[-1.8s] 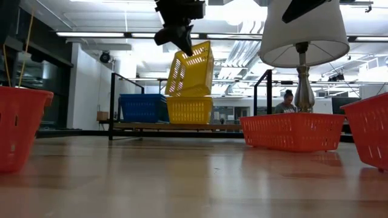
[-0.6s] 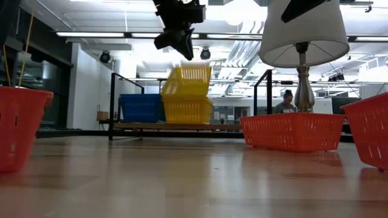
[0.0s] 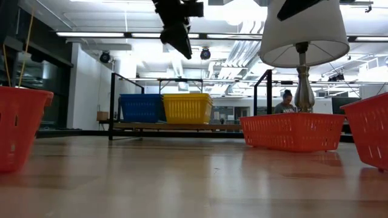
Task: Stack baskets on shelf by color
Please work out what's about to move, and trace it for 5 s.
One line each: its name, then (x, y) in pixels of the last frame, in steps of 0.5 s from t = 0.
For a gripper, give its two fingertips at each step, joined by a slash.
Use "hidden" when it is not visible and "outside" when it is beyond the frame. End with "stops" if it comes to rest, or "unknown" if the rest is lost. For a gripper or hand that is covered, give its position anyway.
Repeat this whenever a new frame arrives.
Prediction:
red plastic basket: (292, 132) (292, 132) (292, 132) (292, 132) (292, 132) (292, 132) (289, 132) (284, 132) (284, 132) (284, 132) (279, 132)
robot's left gripper: (190, 54)/(189, 58) (168, 12)/(168, 7) outside outside outside (79, 13)/outside stops
robot's right gripper: (279, 21)/(279, 21) (287, 57)/(287, 57) (337, 66)/(336, 67) (309, 101)/(319, 106) (284, 82)/(290, 89) (298, 119)/(298, 119) (277, 121)/(277, 121) (251, 86)/(251, 86) (271, 103)/(272, 102) (264, 119)/(263, 114) (265, 124)/(264, 121)

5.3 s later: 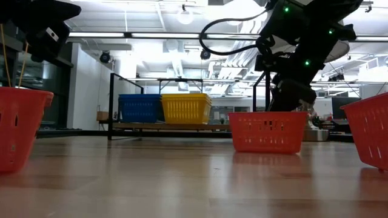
yellow plastic basket: (186, 107) (184, 107) (183, 107) (178, 107) (176, 107) (176, 107) (176, 107) (176, 107) (176, 107) (181, 107) (182, 107)
stack of yellow plastic baskets: (186, 110) (184, 110) (183, 110) (178, 110) (177, 110) (177, 110) (177, 110) (177, 110) (177, 110) (181, 110) (182, 110)
stack of blue plastic baskets: (142, 108) (140, 108) (140, 108) (135, 108) (134, 108) (134, 108) (134, 108) (134, 108) (134, 108) (137, 108) (138, 108)
red plastic basket: (267, 131) (216, 70) (225, 80) (223, 97) (222, 102) (227, 109) (229, 113) stops
robot's left gripper: (80, 11)/outside (80, 11)/outside (80, 11)/outside (80, 11)/outside (80, 11)/outside (80, 11)/outside (100, 23)/(95, 12) (147, 48)/(147, 48) (151, 89)/(151, 89) (157, 100)/(157, 100) (161, 73)/(161, 73)
robot's right gripper: (265, 123)/(265, 123) (225, 51)/(225, 51) (225, 55)/(225, 55) (224, 76)/(224, 76) (228, 84)/(228, 84) (228, 80)/(230, 78) (223, 55)/(222, 57) (265, 52)/(265, 52) (280, 46)/(280, 46) (279, 47)/(279, 47) (275, 44)/(275, 44)

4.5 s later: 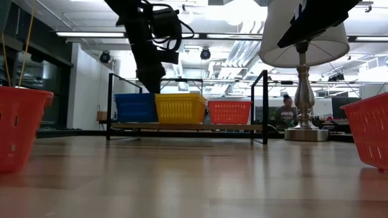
red plastic basket: (379, 131) (379, 131) (379, 131) (379, 131) (379, 131) (362, 119) (279, 57) (229, 31) (229, 61) (229, 81) (229, 84)
robot's left gripper: (157, 100)/(157, 100) (161, 73)/(161, 73) (153, 2)/(153, 2) outside outside (83, 1)/(83, 1) outside stops
robot's right gripper: (279, 47)/(279, 47) (275, 44)/(275, 44) (292, 39)/(292, 39) (344, 24)/(334, 42) outside/(387, 115) outside (285, 67)/(285, 67) (219, 18)/(219, 18) (216, 55)/(216, 55) (216, 63)/(216, 63) (220, 70)/(220, 70)

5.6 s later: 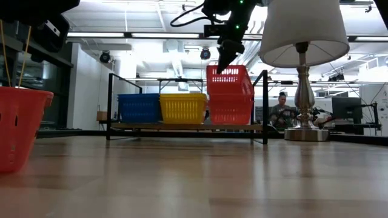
red plastic basket: (230, 88) (231, 108) stops
red plastic basket: (12, 128) (12, 128) (12, 128) (12, 128) (12, 128) (12, 128) (28, 124) (66, 113) (189, 109) (217, 38) (226, 69)
robot's left gripper: (79, 1)/(79, 1) (79, 1)/(79, 1) (79, 3)/(79, 3) (91, 1)/(91, 1) outside (85, 42)/(33, 31) (84, 110)/(35, 117) (83, 124)/(80, 125) (182, 89)/(182, 89) (204, 22)/(204, 22) (213, 50)/(213, 50)
robot's right gripper: (219, 72)/(219, 72) (223, 69)/(222, 67) (248, 47)/(244, 52) (281, 28)/(274, 37) outside/(259, 5) (269, 2)/(261, 11) (266, 9)/(259, 16) (267, 12)/(260, 19) (264, 14)/(259, 21) (280, 34)/(273, 39) (309, 70)/(309, 70)

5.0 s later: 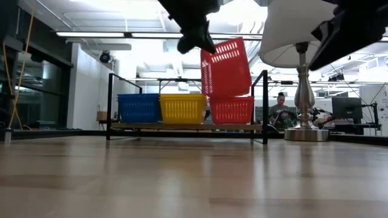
red plastic basket: (226, 69) (225, 67) (226, 71) (228, 74) (229, 79) (230, 96) (231, 106) (231, 106) (231, 106) (229, 106) (225, 106)
robot's left gripper: (213, 50)/(213, 50) (219, 46)/(219, 46) (221, 52)/(221, 52) (225, 53)/(225, 54) (225, 53)/(224, 54) (228, 49)/(226, 53) (205, 13)/(205, 13) outside outside outside outside
robot's right gripper: (309, 70)/(309, 70) (317, 74)/(317, 74) (317, 74)/(317, 74) (317, 73)/(317, 73) (317, 73)/(317, 73) (317, 73)/(317, 73) (289, 69)/(289, 69) (301, 99)/(301, 99) (282, 95)/(282, 95) (264, 101)/(264, 101) (245, 107)/(245, 107)

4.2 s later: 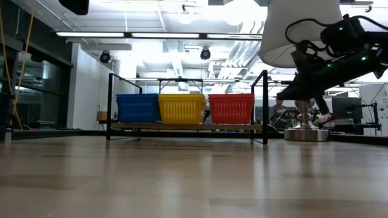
yellow plastic basket: (182, 107) (179, 107) (176, 107) stops
stack of yellow plastic baskets: (182, 110) (179, 110) (176, 110) stops
stack of blue plastic baskets: (139, 108) (136, 108) (133, 108) stops
red plastic basket: (232, 113) (227, 113) (223, 113) (220, 113) stops
red plastic basket: (232, 109) (227, 109) (223, 109) (220, 109) stops
red plastic basket: (231, 106) (227, 106) (223, 106) (220, 106) stops
wooden shelf with black metal frame: (187, 115) (184, 115) (180, 115) stops
robot's left gripper: outside outside outside outside (107, 25)/(107, 25) (102, 46)/(102, 46) (100, 49)/(100, 49) stops
robot's right gripper: (277, 97)/(277, 97) (252, 105)/(252, 105) (247, 106)/(247, 106) (270, 83)/(270, 83) (276, 52)/(276, 52) (277, 52)/(277, 52) (285, 49)/(285, 49) (298, 40)/(298, 40) (300, 49)/(300, 49) (302, 50)/(302, 50) (298, 72)/(298, 72)

